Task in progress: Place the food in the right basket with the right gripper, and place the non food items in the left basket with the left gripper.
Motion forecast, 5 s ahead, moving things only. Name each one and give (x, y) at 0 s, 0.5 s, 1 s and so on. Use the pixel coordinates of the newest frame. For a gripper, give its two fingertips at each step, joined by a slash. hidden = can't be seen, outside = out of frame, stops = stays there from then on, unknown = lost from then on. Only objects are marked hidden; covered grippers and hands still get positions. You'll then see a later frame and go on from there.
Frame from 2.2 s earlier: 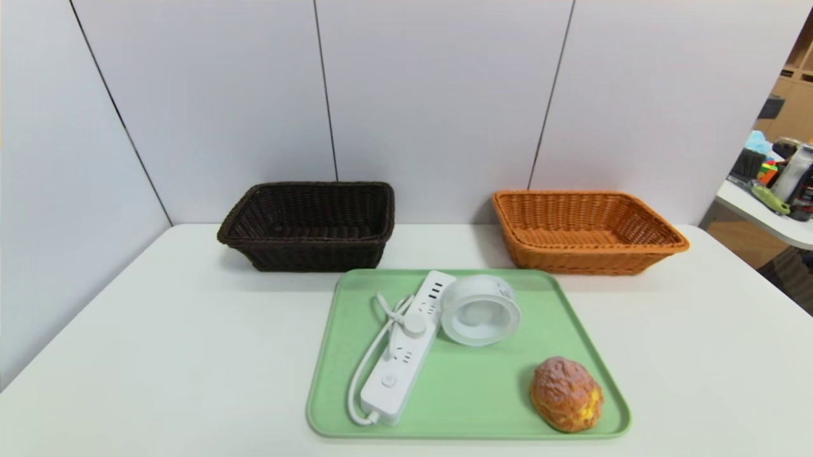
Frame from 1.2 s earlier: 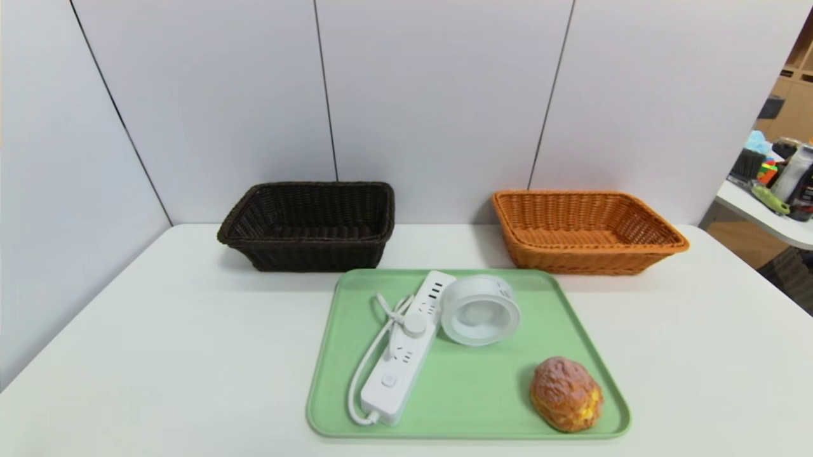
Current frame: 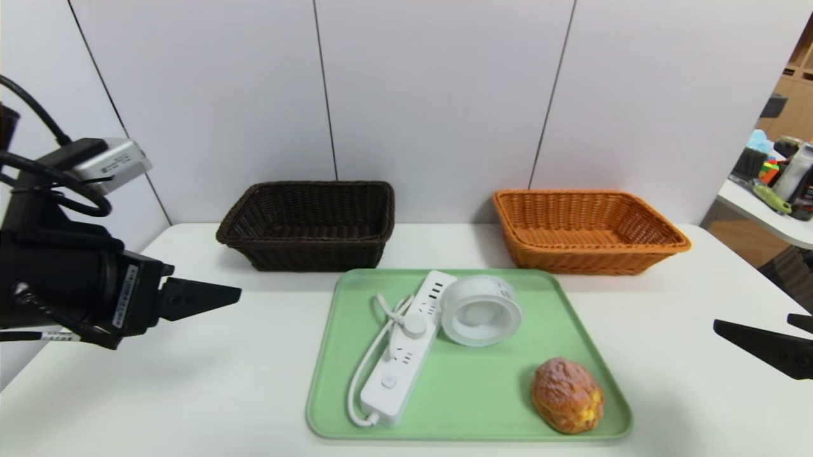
robot's left gripper: (157, 271)/(226, 289) (247, 289)/(311, 312) (318, 317)/(388, 344) (367, 331)/(446, 353) (371, 324)/(447, 346) (375, 322)/(444, 349) (373, 321)/(437, 345) (375, 322)/(437, 347) (378, 326)/(438, 352) (383, 322)/(444, 347) (384, 322)/(444, 346)
robot's right gripper: (730, 336)/(803, 329) (700, 325)/(771, 317) (690, 329)/(761, 322) (689, 331)/(760, 326) (694, 334)/(765, 329) (699, 334)/(770, 331) (699, 341)/(770, 338) (701, 344)/(772, 340) stops

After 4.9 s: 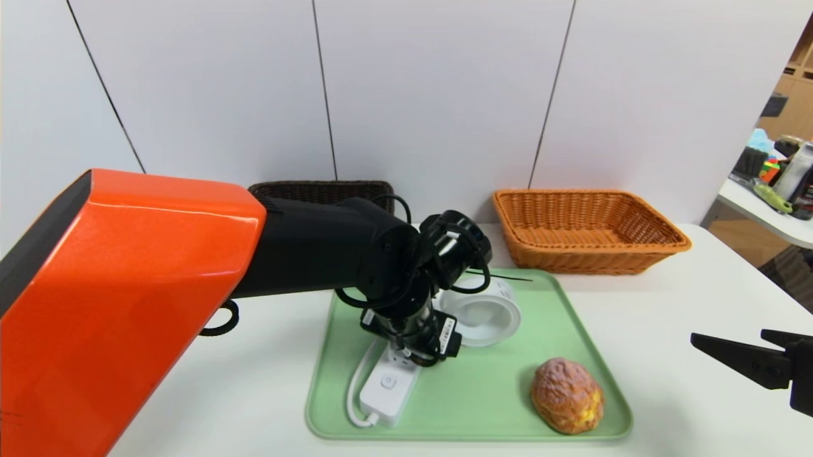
white power strip: (405, 347) (405, 347) (407, 348) (406, 349) (401, 344) (394, 335) (386, 324) (360, 300) (337, 246) (314, 201) (297, 185)
white round light fixture: (480, 310) (480, 310) (482, 310) (481, 310) (472, 309) (462, 308) stops
robot's left gripper: (384, 322)/(444, 346) (383, 321)/(443, 345) (388, 324)/(438, 344) (395, 327)/(430, 341) (386, 318)/(421, 331) (384, 310)/(414, 321) (381, 302)/(411, 313) (355, 271)/(386, 283) (330, 222)/(365, 231) (300, 176)/(336, 180) (287, 167)/(321, 167)

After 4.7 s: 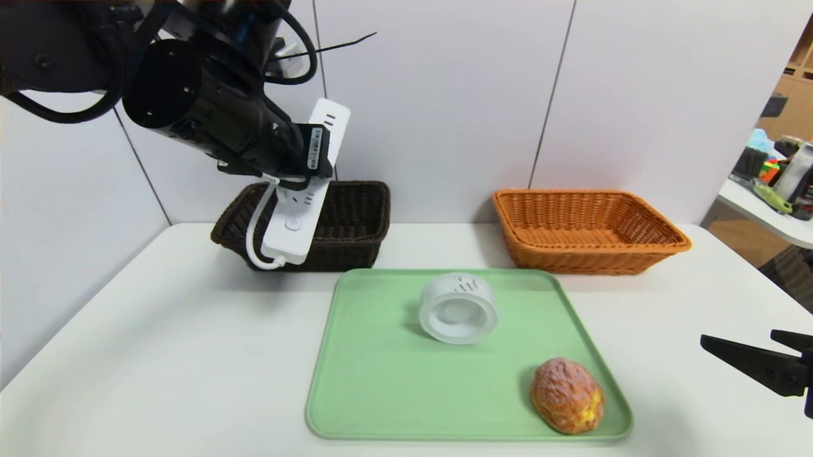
white power strip: (304, 185) (290, 183) (260, 168) (274, 161) (276, 179) (292, 191) (307, 201) (312, 208) (313, 208) (315, 213) (316, 222)
robot's left gripper: (291, 166)/(325, 168) (278, 165)/(310, 169) (255, 152)/(279, 170) (276, 151)/(289, 176) (274, 170)/(279, 195) (290, 179)/(294, 203) (307, 190)/(313, 213) (312, 198)/(317, 220) (312, 198)/(318, 219) (311, 193)/(319, 222) (307, 178)/(320, 216)
robot's right gripper: (715, 349)/(785, 343) (716, 358)/(786, 352) (717, 366)/(788, 359) (720, 366)/(790, 358) (723, 375)/(792, 366) stops

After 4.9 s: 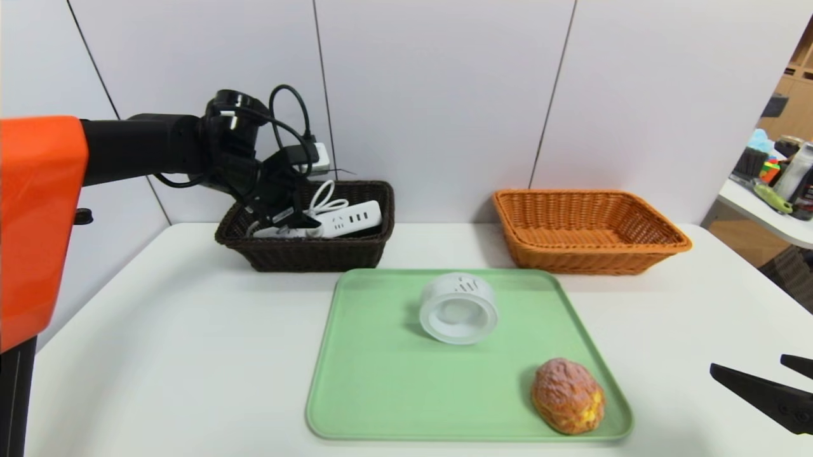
robot's left gripper: (309, 184)/(320, 221) (297, 152)/(323, 188) (278, 151)/(322, 165) (298, 182)/(341, 189) (380, 227)/(417, 259) (410, 247)/(430, 296) (426, 249)/(443, 299) (437, 271)/(450, 323) (452, 280)/(465, 332) (456, 288)/(467, 332) (460, 300)/(464, 317)

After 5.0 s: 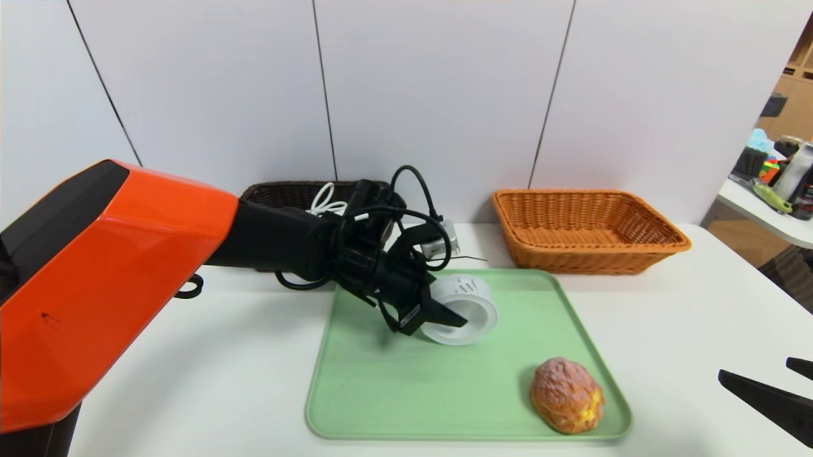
white round light fixture: (459, 308) (454, 295) (408, 230) (339, 200) (297, 182) (296, 183) (292, 193) (293, 195) (307, 189) (336, 197) (347, 209)
robot's left gripper: (460, 300)/(464, 317) (457, 287)/(462, 304) (409, 223)/(415, 237) (321, 175)/(329, 184) (294, 179)/(303, 183) (296, 182)/(305, 182) (290, 192)/(299, 191) (292, 194)/(301, 194) (306, 187)/(314, 186) (335, 195)/(343, 195) (344, 200)/(352, 200)
robot's right gripper: (733, 386)/(799, 373) (733, 389)/(799, 375) (732, 394)/(797, 379) (730, 401)/(795, 384) (731, 408)/(796, 390) (732, 413)/(797, 394) (733, 415)/(798, 396) stops

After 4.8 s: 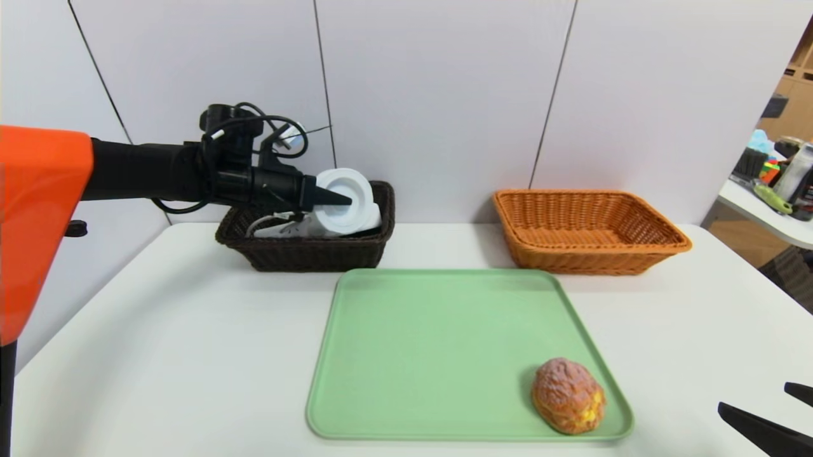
white round light fixture: (342, 201) (353, 221) stops
robot's left gripper: (342, 199)/(350, 199) (342, 200)/(356, 200) (330, 185)/(352, 185) (295, 166)/(321, 161) (299, 228)/(327, 235) (322, 277)/(352, 327) (341, 291)/(355, 365) (345, 297)/(360, 371) stops
robot's right gripper: (734, 420)/(797, 398) (735, 420)/(798, 398) (734, 421)/(797, 398) (736, 421)/(798, 397) (735, 422)/(792, 392) (734, 421)/(789, 387) (709, 406)/(760, 367) (642, 385)/(688, 344) (589, 373)/(637, 334) (571, 396)/(622, 357) (567, 389)/(623, 356)

